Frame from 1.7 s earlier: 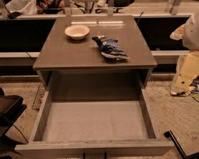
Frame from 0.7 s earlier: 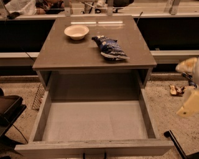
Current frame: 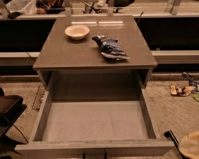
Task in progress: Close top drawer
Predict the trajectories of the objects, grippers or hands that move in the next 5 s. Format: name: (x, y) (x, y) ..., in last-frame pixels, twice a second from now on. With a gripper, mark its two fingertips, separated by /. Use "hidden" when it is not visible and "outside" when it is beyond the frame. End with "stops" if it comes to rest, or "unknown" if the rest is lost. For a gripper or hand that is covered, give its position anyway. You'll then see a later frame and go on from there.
grey drawer with black handle: (95, 114) (95, 114) (95, 114) (95, 114) (94, 112) (94, 108) (95, 102) (94, 96) (94, 93) (94, 90) (95, 87)
robot gripper with yellow fingers: (180, 144)/(179, 149) outside outside (158, 158)/(159, 158) (146, 154)/(147, 156) (135, 148)/(136, 154) (128, 143)/(128, 148) (117, 136)/(117, 139) (107, 130)/(108, 134) (99, 126)/(99, 129) (98, 122)/(98, 126)

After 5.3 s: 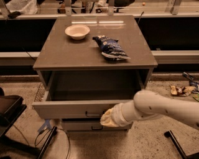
grey drawer with black handle: (95, 86) (95, 84) (94, 80) (94, 74) (94, 72) stops
robot gripper with yellow fingers: (101, 120)/(101, 123) (102, 116)/(102, 119) (103, 109)/(103, 112) (105, 100)/(105, 103) (105, 97)/(105, 100) (105, 97)/(105, 100) (104, 97)/(104, 100) (120, 100)/(120, 102) (145, 104)/(145, 107) (166, 110)/(166, 113) (183, 113)/(183, 116)

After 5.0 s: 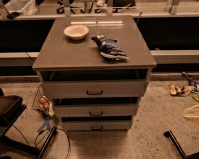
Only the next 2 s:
robot gripper with yellow fingers: (183, 113)/(183, 116) (190, 108)/(191, 110) (192, 108)/(192, 110) outside outside

